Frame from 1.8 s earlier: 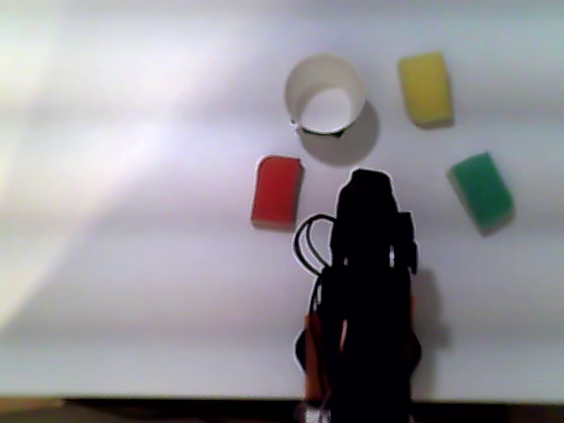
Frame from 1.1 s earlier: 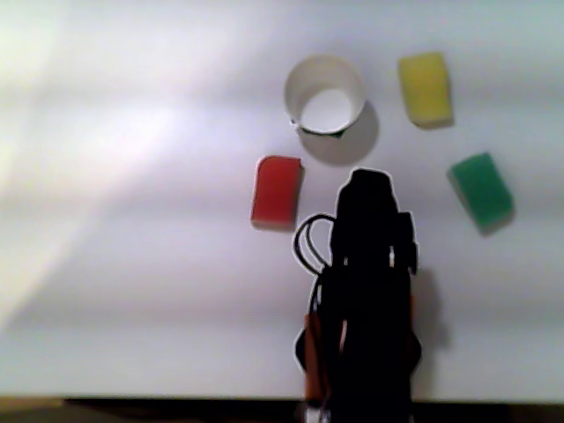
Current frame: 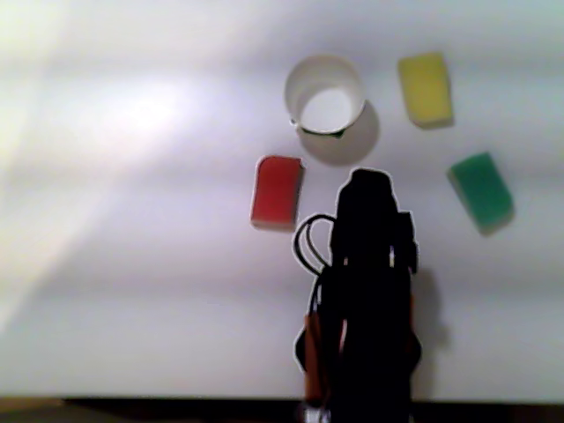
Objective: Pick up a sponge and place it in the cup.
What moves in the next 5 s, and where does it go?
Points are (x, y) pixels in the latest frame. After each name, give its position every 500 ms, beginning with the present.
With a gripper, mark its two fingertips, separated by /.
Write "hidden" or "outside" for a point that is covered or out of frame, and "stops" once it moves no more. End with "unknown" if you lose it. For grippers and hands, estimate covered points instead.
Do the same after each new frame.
red sponge: (277, 192) (277, 192) (277, 192) (277, 192) (277, 192) (277, 192) (298, 199) (307, 205) (317, 221) (325, 230) (320, 187)
black robot gripper: (359, 189)/(369, 189) (359, 189)/(369, 189) (360, 191)/(370, 191) (359, 190)/(370, 190) (350, 186)/(362, 185) (301, 190)/(317, 174) (297, 214)/(292, 180) (303, 222)/(295, 190) (320, 237)/(313, 206) (330, 245)/(327, 214) (323, 203)/(332, 173)

